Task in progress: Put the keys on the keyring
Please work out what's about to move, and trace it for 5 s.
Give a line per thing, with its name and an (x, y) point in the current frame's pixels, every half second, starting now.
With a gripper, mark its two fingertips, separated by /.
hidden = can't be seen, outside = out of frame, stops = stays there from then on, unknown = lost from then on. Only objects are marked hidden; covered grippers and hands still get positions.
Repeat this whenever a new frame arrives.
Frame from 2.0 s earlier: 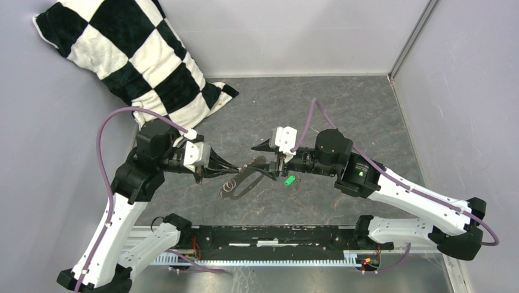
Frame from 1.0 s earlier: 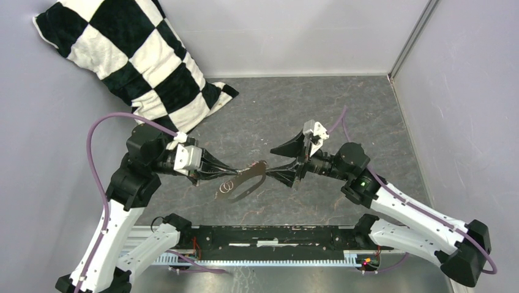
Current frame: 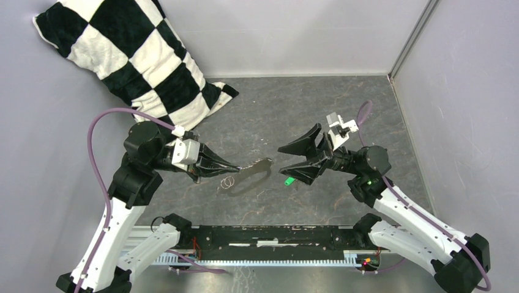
robot's right gripper: (280, 168)/(278, 149) (276, 169)/(273, 151) (261, 174)/(259, 167) (260, 168)/(260, 168) (257, 163)/(257, 163) (257, 167)/(257, 167) (257, 168)/(257, 168) (255, 165)/(254, 163) (268, 148)/(272, 134) (256, 168)/(257, 156) (248, 167)/(248, 155)

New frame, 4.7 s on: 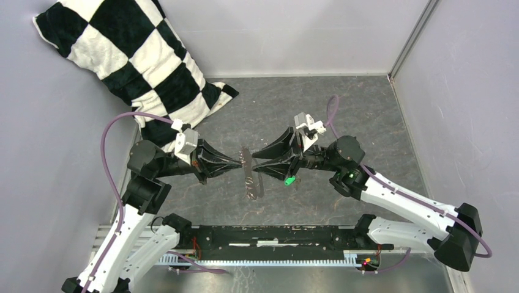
metal keyring plate with small rings: (252, 174) (250, 174) (248, 173) (248, 176) (254, 188) (251, 188) (248, 189) (245, 190) (244, 186) (241, 184) (238, 186)
robot's left gripper: (243, 162)/(243, 162) (243, 164)/(243, 164) (242, 164)/(242, 164) (236, 152)/(239, 173) (242, 168)/(242, 173) (245, 168)/(244, 178) (245, 173)/(244, 179) (243, 177)/(243, 177) (240, 175)/(240, 175) (232, 178)/(232, 178) (230, 177)/(230, 177)
robot's right gripper: (252, 166)/(252, 155) (247, 167)/(247, 157) (245, 164)/(245, 164) (249, 161)/(249, 161) (253, 176)/(253, 176) (250, 177)/(250, 177) (246, 175)/(246, 175) (245, 175)/(245, 175) (245, 169)/(247, 159) (267, 150)/(271, 136) (265, 148)/(268, 137)

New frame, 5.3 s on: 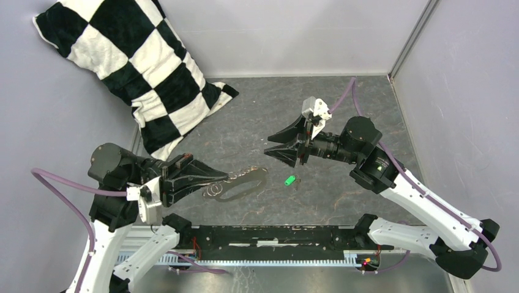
metal keyring plate with small rings: (237, 185) (235, 185) (242, 173) (243, 172) (244, 172) (243, 174) (246, 185) stops
robot's left gripper: (228, 176)/(228, 176) (227, 178)/(227, 178) (237, 163)/(237, 163) (240, 167)/(240, 167) (238, 165)/(238, 165) (237, 166)/(237, 166) (240, 175)/(240, 175) (241, 176)/(241, 176) (241, 176)/(241, 176) (241, 173)/(242, 179) (240, 172)/(241, 180)
robot's right gripper: (265, 149)/(268, 137) (264, 149)/(268, 137) (268, 144)/(276, 130) (292, 174)/(305, 166) (299, 176)/(306, 173) (284, 163)/(294, 157) (245, 164)/(246, 150) (242, 177)/(242, 168) (242, 175)/(242, 172) (241, 174)/(241, 174) (248, 178)/(248, 178)

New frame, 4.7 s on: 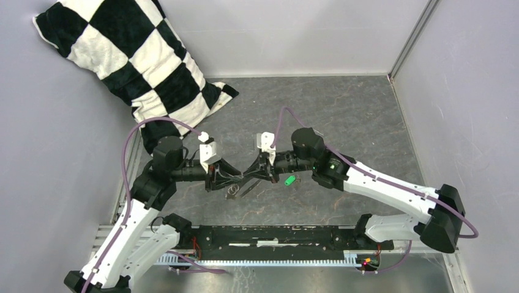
robot's right gripper: (244, 175)/(244, 175) (248, 176)/(248, 176) (246, 174)/(246, 174) (243, 173)/(243, 173) (243, 176)/(243, 176) (242, 178)/(242, 178) (242, 178)/(242, 178) (242, 179)/(242, 179) (252, 165)/(257, 147) (293, 180)/(304, 174) (296, 175)/(304, 172)

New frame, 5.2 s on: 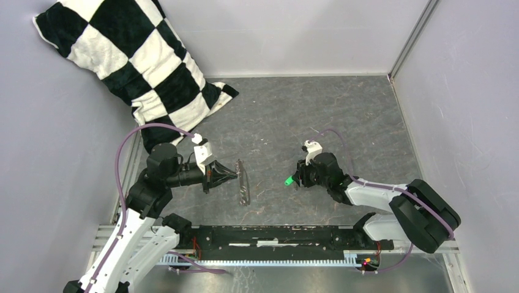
metal keyring plate with small rings: (243, 182) (243, 181) (242, 178) (241, 177) (245, 182) (241, 176) (238, 169) (240, 170) (240, 174) (239, 177) (239, 178)
key with green tag: (292, 180) (291, 181) (288, 172) (272, 163) (262, 180) (249, 163) (238, 193) (236, 182) stops
robot's left gripper: (238, 174)/(238, 174) (237, 174)/(237, 174) (237, 172)/(237, 172) (234, 169)/(234, 169) (239, 174)/(239, 174) (235, 170)/(235, 170) (233, 166)/(233, 166) (234, 164)/(234, 164) (235, 170)/(235, 170) (235, 175)/(235, 175) (235, 175)/(235, 175)
robot's right gripper: (293, 177)/(299, 174) (293, 176)/(295, 175) (292, 173)/(292, 173) (273, 158)/(273, 158) (263, 175)/(263, 175) (251, 159)/(251, 159) (238, 187)/(238, 187) (238, 180)/(238, 180) (242, 176)/(242, 176) stops

